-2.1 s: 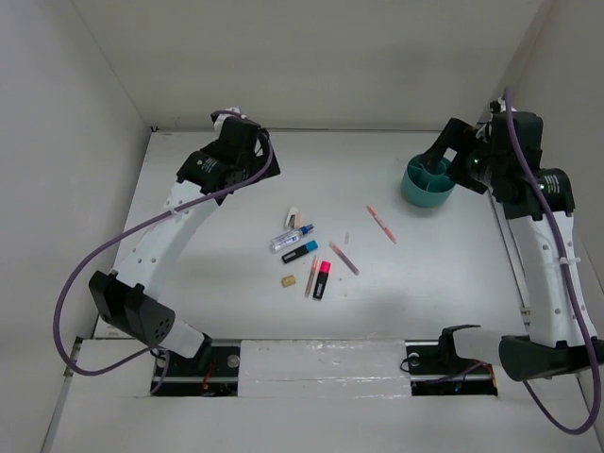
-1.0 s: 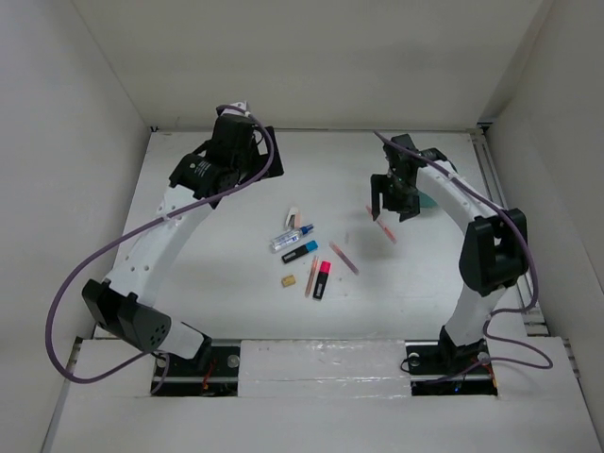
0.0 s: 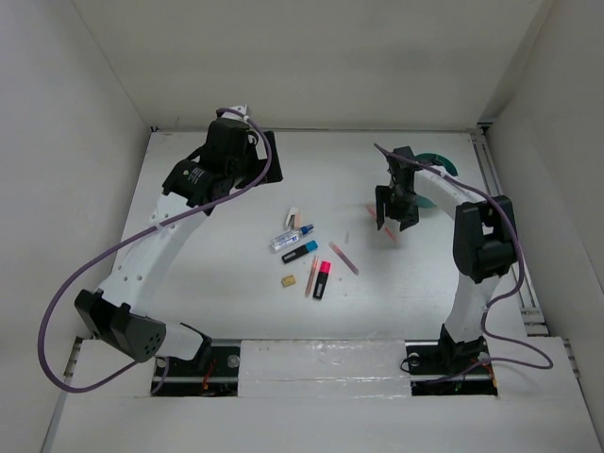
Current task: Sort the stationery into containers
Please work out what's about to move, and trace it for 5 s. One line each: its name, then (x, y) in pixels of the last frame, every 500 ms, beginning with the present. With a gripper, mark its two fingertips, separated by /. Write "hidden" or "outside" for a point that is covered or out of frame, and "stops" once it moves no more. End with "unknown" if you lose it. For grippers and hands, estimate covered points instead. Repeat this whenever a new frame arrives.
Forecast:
orange highlighter pen: (381, 224) (381, 224) (382, 223) (382, 223) (380, 219) (380, 216) (390, 175) (415, 197) (419, 228) (410, 230) (404, 227)
robot's left gripper: (241, 175)/(280, 169) (242, 180)/(280, 176) (244, 182)/(282, 179) (248, 184)/(285, 181) (249, 185)/(286, 182) (252, 184)/(289, 181) (294, 184)/(328, 185) (330, 210)/(363, 215) (334, 226)/(359, 231) (335, 232)/(353, 235) (333, 232)/(348, 234)
robot's right gripper: (379, 229)/(399, 230) (377, 237)/(396, 237) (377, 237)/(395, 236) (375, 235)/(394, 234) (383, 232)/(386, 232) (383, 231)/(383, 231) (389, 188)/(389, 188) (417, 217)/(417, 217) (415, 244)/(415, 244) (405, 243)/(405, 243) (401, 240)/(401, 240)

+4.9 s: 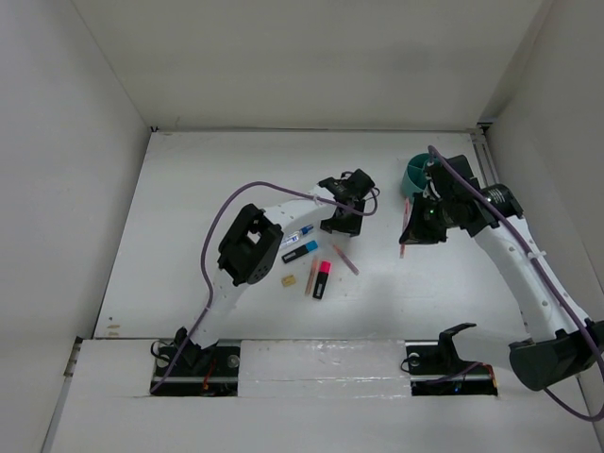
orange highlighter pen: (405, 227) (400, 227) (399, 225) (395, 220) (361, 216) (321, 215) (314, 208) (322, 200) (316, 192) stops
clear pen cap: (346, 238) (344, 238) (337, 238) (337, 235) (307, 133) (315, 139) (315, 142) (315, 145) (315, 149) (316, 148) (318, 144)
robot's left gripper: (333, 232)/(350, 235) (332, 233)/(344, 235) (336, 235)/(339, 236) (338, 234)/(339, 234) (303, 130)/(304, 129) (320, 134)/(320, 134) (315, 131)/(315, 131) (315, 133)/(315, 133) (315, 138)/(314, 137) (316, 138)/(316, 138) (318, 133)/(318, 133)
robot's right gripper: (402, 241)/(402, 241) (398, 239)/(398, 239) (397, 238)/(397, 238) (394, 235)/(394, 235) (365, 232)/(365, 232) (307, 237)/(307, 237) (312, 225)/(312, 225) (319, 218)/(319, 218) (313, 211)/(313, 211) stops

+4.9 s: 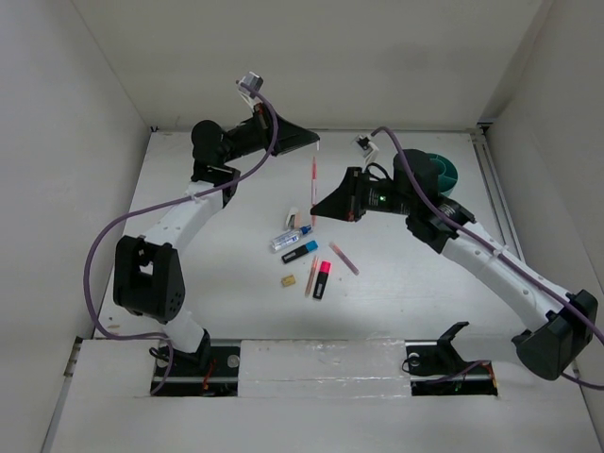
orange highlighter pen: (314, 192) (320, 190) (319, 190) (318, 191) (318, 188) (317, 186) (315, 182) (314, 181) (314, 176) (313, 172) (310, 169)
robot's right gripper: (311, 210)/(311, 210) (316, 209)/(316, 209) (316, 210)/(316, 210) (315, 210)/(315, 210) (315, 206)/(315, 206) (315, 206)/(315, 206) (313, 200)/(313, 200) (314, 196)/(314, 196) (312, 190)/(312, 190) (314, 187)/(314, 187) (308, 183)/(308, 183)

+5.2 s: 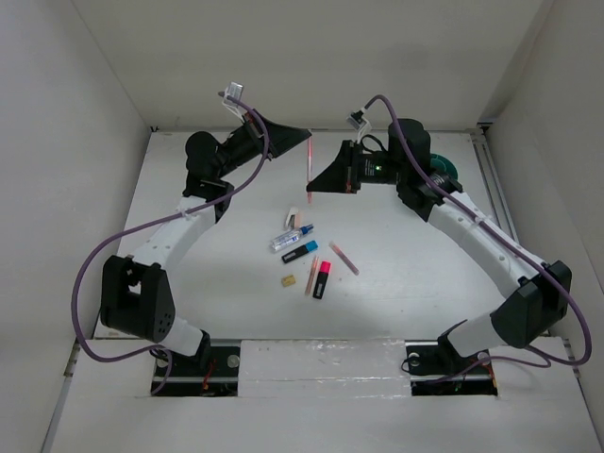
orange highlighter pen: (310, 169) (311, 170) (310, 160) (314, 146) (329, 136) (402, 125) (448, 126) (451, 137) (446, 148) stops
clear pen cap: (310, 141) (310, 142) (311, 131) (315, 116) (333, 109) (410, 100) (459, 103) (462, 116) (456, 127) stops
robot's left gripper: (310, 132)/(310, 132) (309, 134)/(309, 134) (315, 137)/(316, 137) (311, 121)/(315, 122) (293, 130)/(311, 122) (271, 152)/(297, 140) (268, 171)/(295, 162) (269, 174)/(296, 166) (273, 176)/(299, 168) (276, 180)/(301, 172) (279, 182)/(303, 174)
robot's right gripper: (308, 183)/(308, 183) (310, 184)/(310, 184) (308, 178)/(308, 178) (307, 162)/(307, 162) (326, 149)/(326, 149) (395, 138)/(395, 138) (443, 126)/(443, 126) (446, 139)/(446, 139) (441, 156)/(441, 156) (439, 161)/(439, 161) (438, 162)/(438, 162)

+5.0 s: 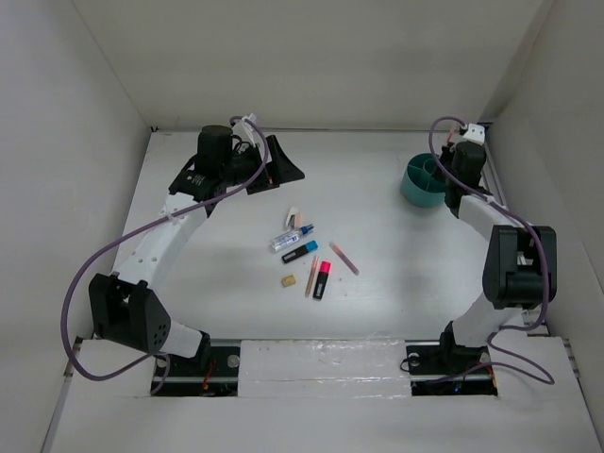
orange highlighter pen: (444, 148) (443, 150) (441, 158) (438, 171) hidden hidden (438, 174) (438, 174) (438, 174) (438, 174) hidden
clear pen cap: (454, 126) (453, 128) hidden hidden hidden hidden (447, 171) (447, 171) (447, 171) (447, 171) hidden
purple-pink highlighter pen: (344, 259) (344, 259) (344, 259) (344, 259) (344, 259) (344, 259) (344, 259) (344, 259) (344, 259) (343, 259) (364, 200)
robot's left gripper: (279, 182)/(303, 174) (280, 181)/(304, 173) (282, 180)/(305, 173) (283, 180)/(306, 173) (260, 181)/(289, 168) (212, 198)/(239, 175) (216, 203)/(243, 182) (217, 210)/(245, 190) (221, 209)/(249, 189) stops
robot's right gripper: (438, 162)/(438, 162) (437, 163)/(438, 163) (433, 164)/(442, 166) (434, 154)/(450, 158) (398, 109)/(431, 111) (338, 219)/(365, 208) (333, 239)/(350, 231) (327, 245)/(339, 239) (333, 250)/(342, 245) (336, 248)/(337, 247) (352, 196)/(353, 196)

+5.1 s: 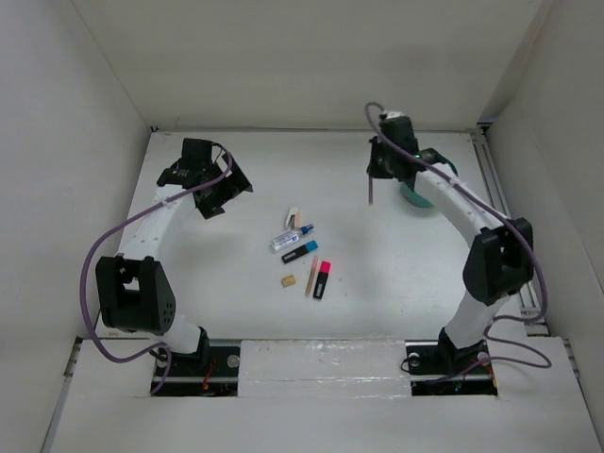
purple-pink highlighter pen: (371, 182) (422, 128) (431, 132) (441, 143) (445, 152) (443, 156) (440, 164) hidden hidden hidden (437, 173)
robot's left gripper: (223, 209)/(251, 190) (224, 209)/(251, 189) (222, 211)/(250, 191) (223, 212)/(250, 193) (225, 212)/(252, 193) (227, 213)/(254, 194) (228, 214)/(254, 196) (227, 214)/(254, 195) (211, 198)/(239, 177) (196, 198)/(225, 174) (197, 228)/(225, 204)
robot's right gripper: (368, 171)/(369, 171) (429, 112)/(430, 112) (453, 109)/(454, 109) (457, 131)/(457, 132) (453, 138)/(454, 139) (450, 141)/(453, 142) (445, 141)/(455, 146) (425, 128)/(455, 138) (394, 79)/(432, 83) (309, 198)/(340, 191) (290, 230)/(320, 220)

